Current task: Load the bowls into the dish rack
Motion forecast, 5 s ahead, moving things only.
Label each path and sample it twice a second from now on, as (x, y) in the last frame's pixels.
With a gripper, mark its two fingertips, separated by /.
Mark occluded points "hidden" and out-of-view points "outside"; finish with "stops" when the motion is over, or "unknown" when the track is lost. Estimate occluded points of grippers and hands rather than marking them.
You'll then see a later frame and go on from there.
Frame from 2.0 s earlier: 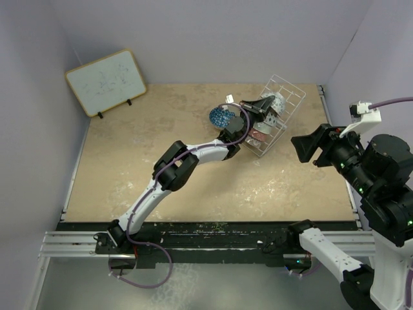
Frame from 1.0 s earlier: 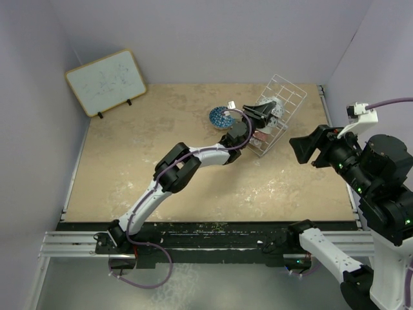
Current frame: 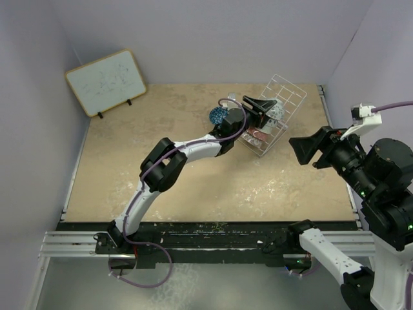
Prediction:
robot's left gripper: (271, 112)/(274, 102) (272, 109)/(276, 98) (270, 111)/(274, 100) (268, 113)/(273, 102) (269, 110)/(273, 99) (254, 102)/(261, 91) (218, 103)/(233, 99) (216, 105)/(231, 115) (220, 118)/(228, 132) (221, 122)/(227, 134) (220, 126)/(225, 135)
robot's right gripper: (291, 136)/(310, 134) (292, 136)/(310, 135) (292, 136)/(310, 135) (292, 136)/(310, 135) (292, 136)/(310, 135) (292, 136)/(310, 135) (299, 128)/(318, 127) (293, 121)/(312, 122) (293, 121)/(312, 121) (291, 123)/(311, 123) (290, 124)/(309, 125)

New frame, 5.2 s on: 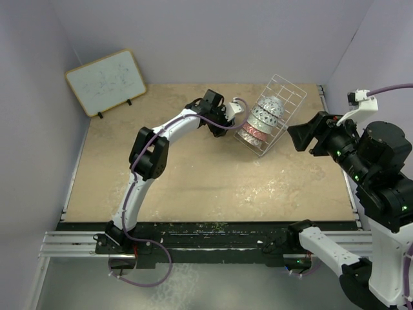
bowl with blue inside and red-patterned outside: hidden hidden hidden (226, 129) (224, 125) stops
robot's left gripper: (220, 127)/(224, 135) (216, 134)/(217, 136) (218, 138)/(219, 139) (209, 129)/(219, 142) (204, 110)/(219, 118) (208, 113)/(223, 119) (219, 114)/(231, 124) (195, 114)/(209, 116) (204, 114)/(217, 115) (207, 121)/(214, 122) (211, 121)/(212, 122)

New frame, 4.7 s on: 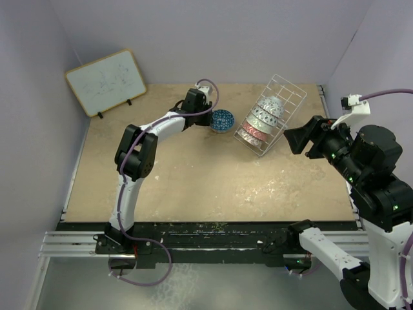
bowl with blue inside and red-patterned outside: (222, 121) (223, 125) (208, 139) (199, 148) (199, 148) (199, 149) (199, 149) (199, 149) (201, 149) (206, 131) (228, 104)
robot's left gripper: (209, 121)/(213, 122) (211, 122)/(211, 122) (195, 135)/(195, 135) (182, 147)/(189, 148) (175, 133)/(192, 137) (204, 145)/(215, 152) (210, 149)/(217, 154) (206, 151)/(211, 154) (209, 153)/(209, 153) (222, 136)/(222, 136) (234, 98)/(234, 98)
robot's right gripper: (286, 128)/(304, 129) (286, 128)/(304, 129) (286, 128)/(304, 129) (285, 129)/(303, 129) (285, 130)/(303, 130) (285, 129)/(303, 129) (285, 128)/(303, 128) (285, 128)/(303, 128) (285, 128)/(303, 129) (286, 128)/(304, 128) (303, 113)/(322, 112)

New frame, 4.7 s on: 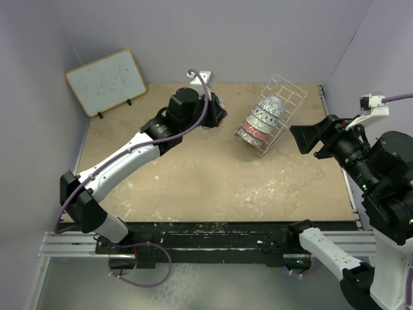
bowl with blue inside and red-patterned outside: (210, 113) (244, 96) (278, 80) (282, 77) (282, 78) (279, 84) (279, 86) (279, 89) (279, 91) (277, 96) (277, 98)
robot's left gripper: (225, 112)/(225, 112) (253, 88)/(253, 88) (281, 74)/(281, 74) (283, 72)/(283, 72) (283, 72)/(283, 72) (281, 81)/(281, 81) (281, 81)/(281, 81) (281, 85)/(281, 85) (280, 86)/(280, 86) (279, 91)/(279, 91) (278, 94)/(278, 93)
robot's right gripper: (292, 123)/(311, 123) (307, 111)/(326, 110) (306, 113)/(325, 111) (304, 114)/(323, 112) (300, 118)/(318, 116) (297, 124)/(315, 121) (295, 127)/(313, 124) (294, 129)/(312, 126) (292, 130)/(310, 127) stops

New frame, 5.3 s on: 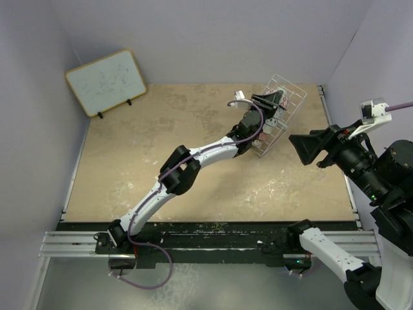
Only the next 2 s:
robot's left gripper: (277, 96)/(279, 91) (271, 98)/(278, 84) (265, 99)/(273, 85) (249, 104)/(258, 91) (202, 108)/(221, 100)

